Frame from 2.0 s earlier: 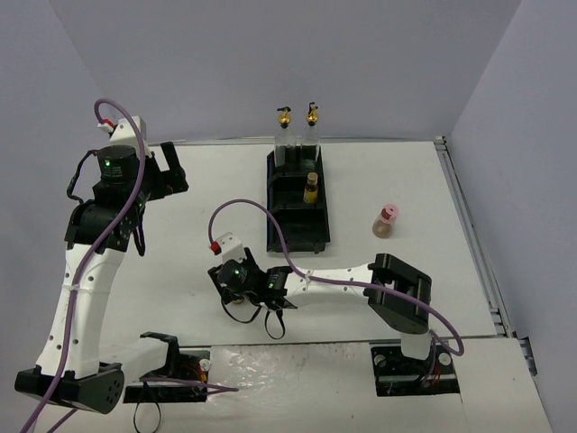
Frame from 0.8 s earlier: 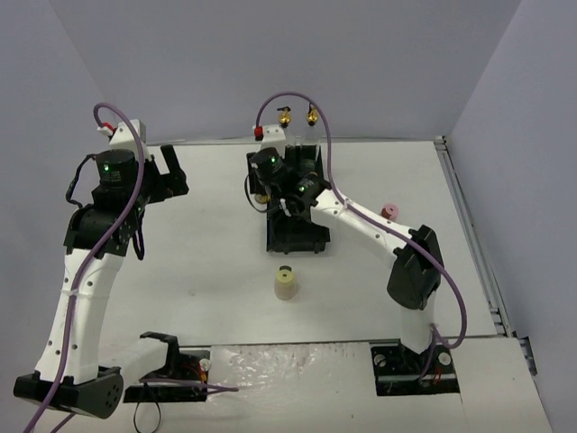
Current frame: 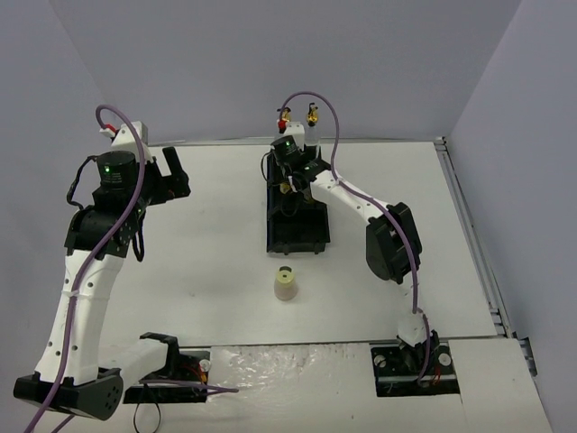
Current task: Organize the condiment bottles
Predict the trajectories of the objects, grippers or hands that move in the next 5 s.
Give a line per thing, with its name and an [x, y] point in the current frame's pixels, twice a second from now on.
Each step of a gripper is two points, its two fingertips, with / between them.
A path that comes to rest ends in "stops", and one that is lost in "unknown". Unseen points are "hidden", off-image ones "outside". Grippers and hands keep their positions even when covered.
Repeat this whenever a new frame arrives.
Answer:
yellow-lidded spice jar: [285, 283] [285, 283] [285, 283] [285, 283] [285, 284] [285, 285] [285, 284] [285, 283] hidden [286, 253] [306, 226]
robot's left gripper: [148, 182]/[186, 176] [147, 182]/[185, 176] [147, 183]/[185, 176] [147, 184]/[185, 177] [146, 185]/[184, 179] [146, 191]/[184, 184] stops
robot's right gripper: [281, 172]/[293, 171] [281, 186]/[292, 185] [279, 187]/[297, 186] [277, 182]/[298, 180] [271, 181]/[299, 178] [270, 254]/[302, 244] [275, 275]/[306, 265] [272, 273]/[296, 267] [276, 273]/[291, 269] [280, 228]/[297, 226] [308, 202]/[324, 202]

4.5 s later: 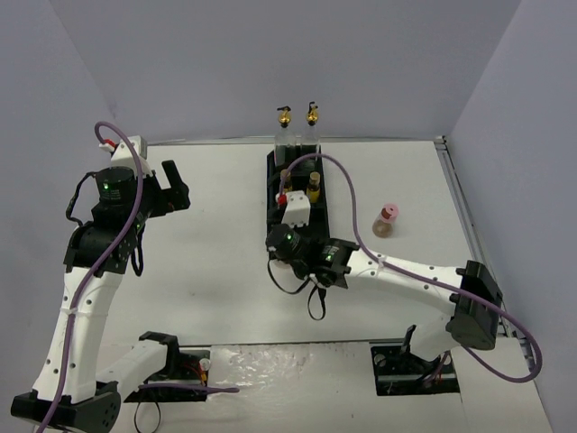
yellow-lidded spice jar: [285, 254] [304, 228] [312, 222] stops
pink-lidded spice jar: [385, 221] [385, 221] [385, 221] [385, 221] [385, 221] hidden [385, 221] [385, 221] [384, 221] [375, 209] [337, 196]
robot's right gripper: [276, 240]/[293, 237] [307, 202]/[323, 202] [306, 208]/[322, 208] [306, 219]/[321, 219] [300, 219]/[325, 218] [305, 198]/[334, 199] [373, 191]/[400, 201] [379, 209]/[405, 219] [379, 217]/[394, 222] [374, 206]/[391, 211] [314, 202]/[333, 202]

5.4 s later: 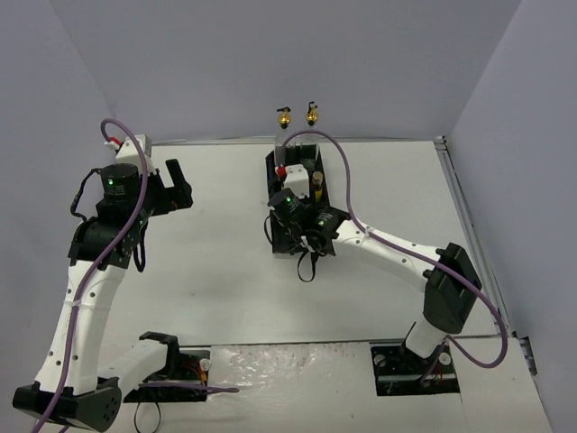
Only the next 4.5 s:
robot's right gripper: [284, 217]/[303, 214] [278, 227]/[295, 223] [284, 221]/[301, 218] [284, 224]/[301, 221] [281, 226]/[305, 222] [276, 219]/[303, 215] [276, 201]/[314, 198] [339, 161]/[378, 168] [364, 156]/[403, 165] [373, 155]/[412, 164]

